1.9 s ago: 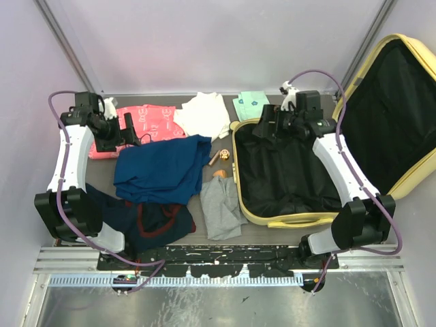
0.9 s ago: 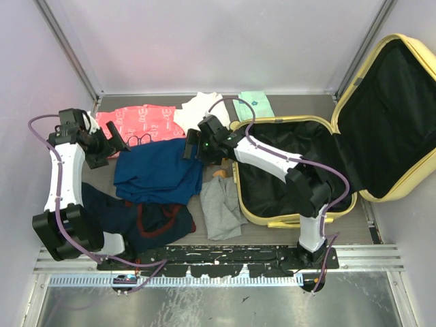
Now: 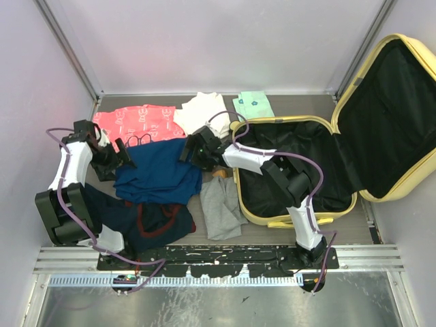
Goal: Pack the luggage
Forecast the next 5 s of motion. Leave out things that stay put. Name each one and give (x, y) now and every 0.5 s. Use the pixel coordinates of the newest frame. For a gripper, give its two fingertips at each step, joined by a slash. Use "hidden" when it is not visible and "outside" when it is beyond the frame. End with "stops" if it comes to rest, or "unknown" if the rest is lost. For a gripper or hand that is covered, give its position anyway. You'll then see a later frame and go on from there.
blue folded garment: (161, 170) (159, 170) (157, 169) (152, 163) (148, 151) (174, 128) (237, 127) (271, 149) (280, 162) stops
robot's left gripper: (117, 178)/(135, 166) (111, 180)/(132, 170) (123, 180)/(132, 175) (123, 167)/(124, 166) (119, 154)/(120, 154) (132, 127)/(133, 127) (206, 125)/(207, 125) (260, 161)/(261, 161) (258, 161)/(259, 161) (250, 149)/(263, 152) (243, 136)/(260, 145)
robot's right gripper: (179, 161)/(197, 168) (188, 165)/(192, 167) (184, 163)/(185, 163) (177, 154)/(178, 154) (173, 139)/(174, 140) (187, 116)/(189, 116) (261, 114)/(262, 114) (306, 155)/(308, 155) (298, 154)/(299, 155) (292, 145)/(305, 150) (305, 139)/(326, 143)

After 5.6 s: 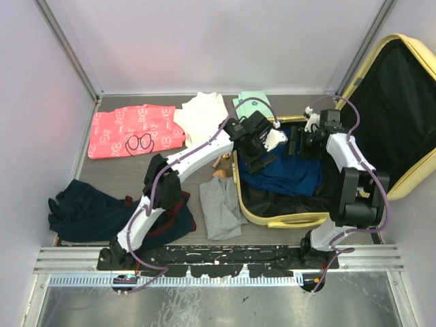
pink patterned garment: (136, 131) (136, 131) (136, 131) (136, 131) (136, 131) (136, 131) (136, 131) (136, 136) (134, 154) (134, 158) (134, 158)
robot's left gripper: (250, 157)/(258, 172) (248, 160)/(254, 178) (257, 140)/(261, 152) (249, 171)/(250, 178) (250, 156)/(253, 173) (227, 125)/(237, 147) (152, 119)/(168, 126) (133, 136)/(149, 140) (128, 163)/(143, 167) (123, 153)/(140, 154) (88, 154)/(107, 148)
robot's right gripper: (284, 155)/(301, 157) (288, 152)/(305, 155) (293, 146)/(303, 146) (291, 178)/(298, 178) (290, 168)/(298, 169) (288, 144)/(308, 142) (266, 127)/(285, 127) (242, 125)/(260, 124) (204, 141)/(223, 137) (168, 142)/(189, 141) (165, 158)/(185, 157)

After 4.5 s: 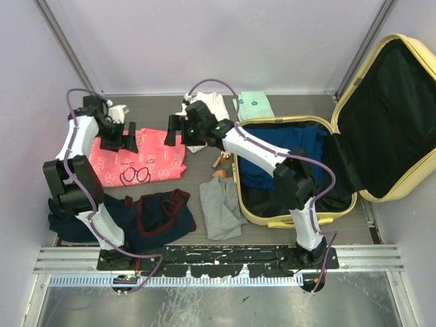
pink patterned garment: (134, 158) (134, 158) (134, 158) (147, 159) (149, 159) (146, 158) (144, 150) (162, 127) (224, 128) (289, 169) (294, 184)
robot's left gripper: (119, 151)/(137, 151) (87, 155)/(106, 148) (95, 167)/(110, 162) (103, 169)/(121, 163) (96, 169)/(114, 162) (110, 167)/(117, 164) (115, 158)/(116, 157) (120, 128)/(121, 128) (195, 121)/(196, 122) (264, 166)/(265, 166) (267, 186)/(268, 187)
robot's right gripper: (166, 144)/(187, 143) (165, 159)/(186, 159) (162, 158)/(174, 158) (183, 157)/(184, 157) (176, 160)/(194, 159) (172, 158)/(182, 158) (168, 146)/(170, 146) (178, 119)/(180, 119) (251, 113)/(253, 113) (309, 156)/(312, 156) (319, 181)/(322, 181)

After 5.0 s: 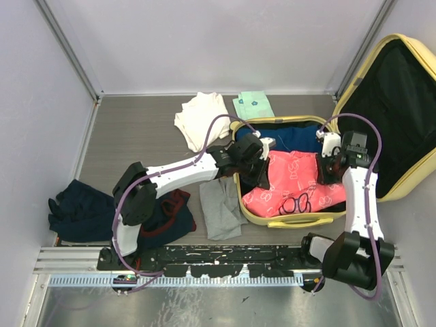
white folded garment: (202, 120) (202, 120) (202, 120) (202, 120) (202, 120) (202, 120) (201, 123) (191, 134) (168, 154) (168, 154) (162, 155)
robot's left gripper: (265, 185)/(267, 186) (251, 163)/(268, 177) (278, 157)/(282, 169) (249, 169)/(251, 189) (245, 146)/(252, 168) (193, 118)/(209, 127) (189, 127)/(205, 134) (174, 149)/(183, 156) (148, 160)/(160, 164) (151, 119)/(165, 129) (156, 132)/(166, 139)
robot's right gripper: (318, 181)/(322, 180) (324, 162)/(346, 152) (319, 186)/(330, 181) (311, 195)/(326, 188) (314, 165)/(333, 155) (294, 142)/(313, 133) (291, 123)/(313, 119) (273, 125)/(293, 120) (237, 131)/(255, 123) (213, 139)/(230, 129) (204, 148)/(221, 138)

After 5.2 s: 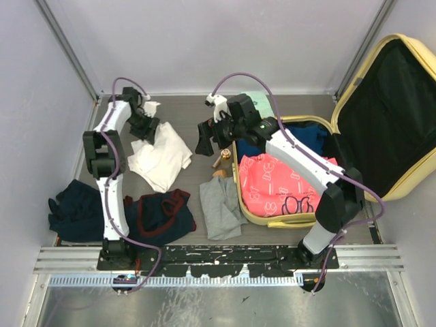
white folded garment: (160, 156) (141, 167) (142, 167) (142, 167) (144, 163) (146, 141) (194, 132) (243, 145) (282, 162) (279, 159) (279, 158)
robot's left gripper: (144, 140)/(153, 144) (106, 164)/(123, 158) (105, 159)/(123, 154) (114, 166)/(126, 162) (130, 166)/(131, 166) (131, 139)/(131, 139) (174, 121)/(174, 121) (241, 148)/(241, 149) (262, 159)/(262, 159) (250, 149)/(261, 153) (231, 129)/(247, 138)
robot's right gripper: (197, 151)/(213, 141) (167, 155)/(187, 150) (158, 171)/(179, 168) (153, 167)/(170, 165) (158, 164)/(159, 164) (159, 143)/(160, 143) (202, 126)/(204, 125) (272, 137)/(274, 136) (292, 150)/(294, 150) (289, 146)/(307, 144) (282, 127)/(302, 121)

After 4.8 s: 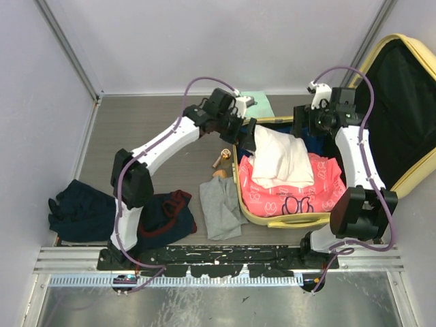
gray folded garment: (221, 208) (221, 208) (221, 208) (221, 208) (221, 208) (214, 203) (183, 186) (183, 186) (183, 186) (182, 185) (181, 182)
orange makeup sponge: (219, 174) (219, 174) (219, 174) (219, 174) (219, 174) (210, 172) (173, 158) (169, 146) (176, 140) stops
robot's left gripper: (240, 142)/(255, 148) (209, 126)/(225, 135) (182, 158)/(196, 169) (194, 177)/(206, 188) (205, 183)/(215, 192) (191, 189)/(192, 190) (158, 182)/(163, 182) (147, 157)/(160, 158) (153, 173)/(167, 172) (153, 175)/(168, 175) (158, 179)/(169, 177)
robot's right gripper: (291, 133)/(313, 128) (256, 141)/(269, 132) (251, 156)/(266, 145) (257, 140)/(275, 127) (263, 141)/(282, 132) (262, 141)/(280, 133) (242, 141)/(259, 134) (207, 163)/(226, 157) (195, 201)/(217, 197) (193, 204)/(215, 202) (194, 195)/(211, 193)

